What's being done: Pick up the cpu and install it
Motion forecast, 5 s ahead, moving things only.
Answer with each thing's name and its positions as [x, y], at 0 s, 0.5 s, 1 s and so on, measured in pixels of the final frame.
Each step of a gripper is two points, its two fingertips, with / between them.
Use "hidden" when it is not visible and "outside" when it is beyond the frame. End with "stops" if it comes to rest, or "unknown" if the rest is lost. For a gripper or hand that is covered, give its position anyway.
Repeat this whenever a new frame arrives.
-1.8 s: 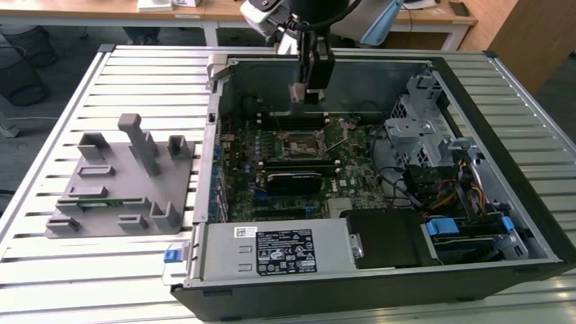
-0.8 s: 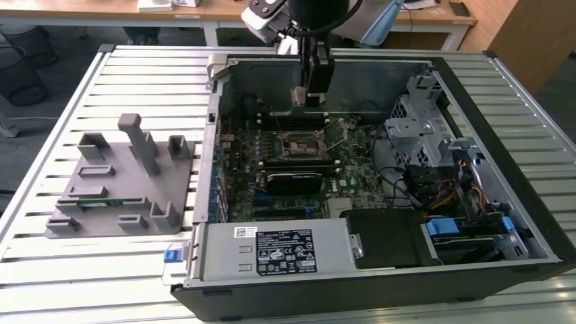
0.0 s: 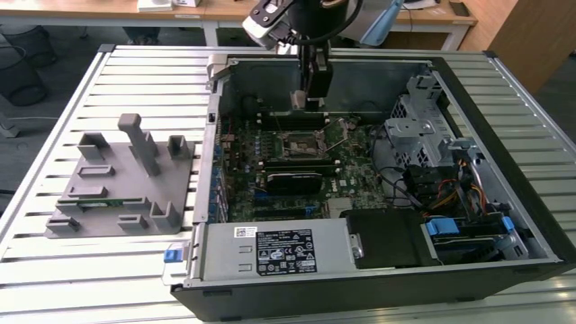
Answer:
square silver CPU: [307, 99] [307, 101] [307, 103] [307, 106] [308, 109] [308, 111] [310, 114] [309, 117] [309, 120] stops
gripper: [310, 113]/[307, 96] [310, 114]/[306, 97] [310, 117]/[306, 100] [310, 119]/[306, 102] [310, 121]/[306, 105] [312, 123]/[308, 107] [312, 126]/[308, 110] [311, 129]/[307, 113] [311, 133]/[307, 117] stops

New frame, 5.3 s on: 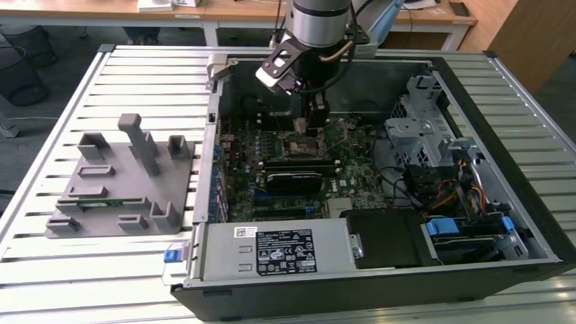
square silver CPU: [308, 125] [307, 127] [307, 129] [306, 131] [306, 133] [306, 135] [305, 136] [304, 138] stops
gripper: [310, 138]/[306, 122] [310, 140]/[306, 124] [309, 142]/[306, 126] [309, 143]/[305, 128] [308, 145]/[305, 129] [308, 147]/[304, 132] [307, 148]/[304, 133] [307, 149]/[304, 133] stops

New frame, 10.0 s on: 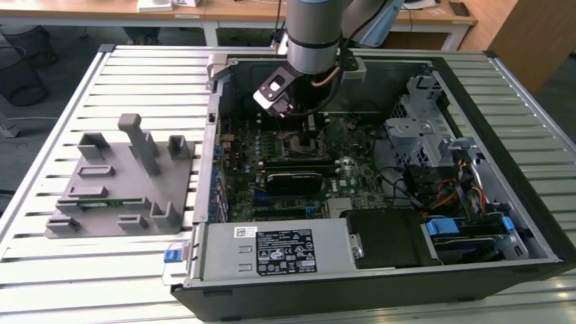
gripper: [304, 148]/[303, 140] [303, 144]/[303, 142] [304, 142]/[304, 142] [304, 141]/[304, 141] [304, 140]/[304, 139] [304, 138]/[304, 138] [304, 137]/[304, 136] [305, 135]/[305, 135] [305, 133]/[305, 133] [305, 131]/[305, 131] [305, 128]/[305, 128]

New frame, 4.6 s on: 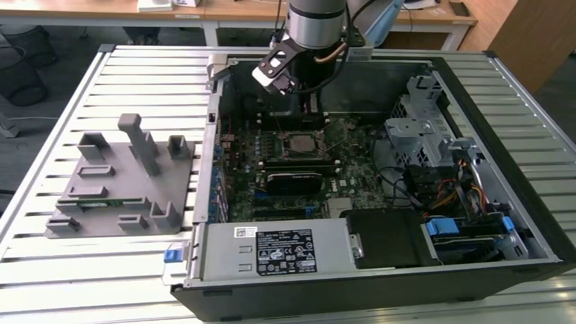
gripper: [305, 130]/[305, 130] [305, 128]/[305, 128] [306, 129]/[305, 129] [310, 130]/[310, 130] [315, 129]/[315, 129] [317, 124]/[317, 124] [323, 124]/[323, 124] [329, 124]/[329, 124] [335, 124]/[335, 124] [340, 124]/[340, 124] [344, 124]/[344, 124]

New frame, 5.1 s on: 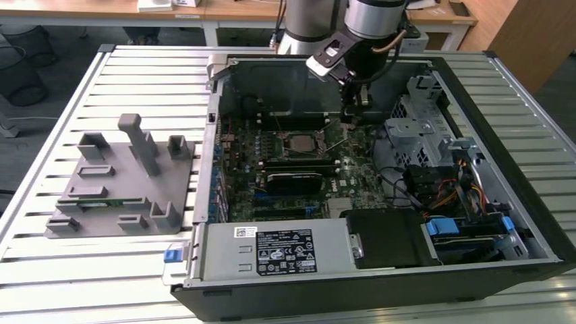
gripper: [345, 124]/[345, 124] [348, 125]/[348, 125] [349, 126]/[349, 126] [352, 126]/[352, 126] [354, 127]/[354, 127] [355, 128]/[355, 128] [355, 130]/[355, 130] [354, 132]/[354, 131] [352, 131]/[352, 131] stops

